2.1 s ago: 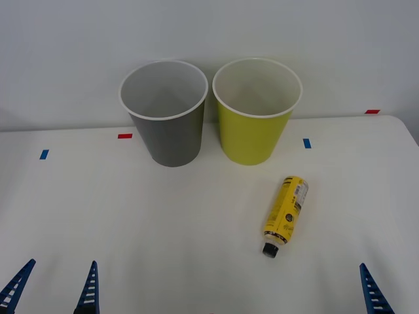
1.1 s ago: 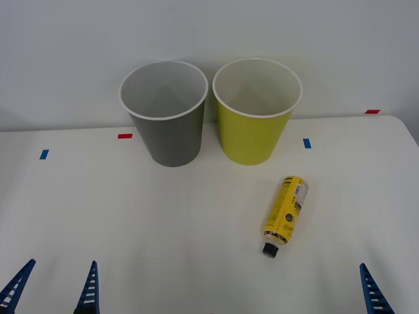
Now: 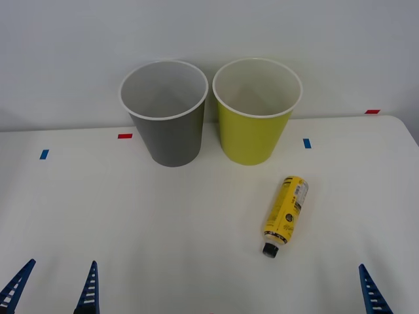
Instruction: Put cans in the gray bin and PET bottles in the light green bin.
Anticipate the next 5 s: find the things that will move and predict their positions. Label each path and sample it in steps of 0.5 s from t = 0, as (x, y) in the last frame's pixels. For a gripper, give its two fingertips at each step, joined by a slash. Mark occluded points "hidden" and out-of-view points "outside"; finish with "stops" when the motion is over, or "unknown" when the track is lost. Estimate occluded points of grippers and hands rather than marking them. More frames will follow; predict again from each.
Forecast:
robot's right gripper: (366, 268)/outside (370, 270)/outside (360, 249)/(414, 249) (351, 228)/(402, 237) (329, 197)/(373, 214) (310, 193)/(351, 209) (297, 188)/(335, 204) (291, 188)/(328, 206) (281, 187)/(317, 205) (278, 185)/(312, 204) (271, 188)/(304, 207)

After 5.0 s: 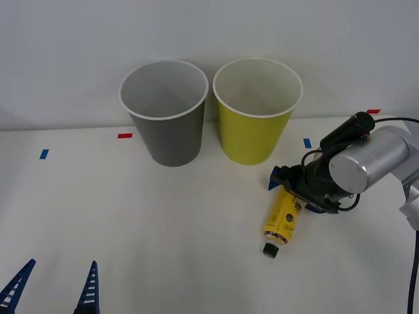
yellow PET bottle with black cap: (285, 213) (292, 207) (299, 201) (310, 192) (329, 176) (347, 137) (333, 70) (302, 40) (285, 28) (271, 20) (268, 21)
robot's right gripper: (271, 188)/(304, 207) (282, 195)/(291, 200) (289, 190)/(294, 193) (303, 168)/(308, 170) (320, 149)/(325, 150) (339, 109)/(345, 109) (325, 33)/(332, 33) outside outside outside outside

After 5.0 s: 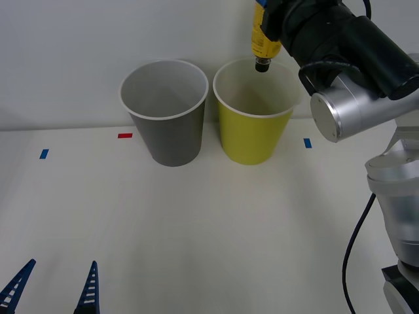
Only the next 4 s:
yellow PET bottle with black cap: (268, 21) (254, 107) (263, 107) stops
robot's right gripper: outside outside outside (302, 56)/(361, 46) (321, 117)/(377, 107) (342, 168)/(397, 157) (369, 220)/outside (372, 241)/outside (372, 241)/outside

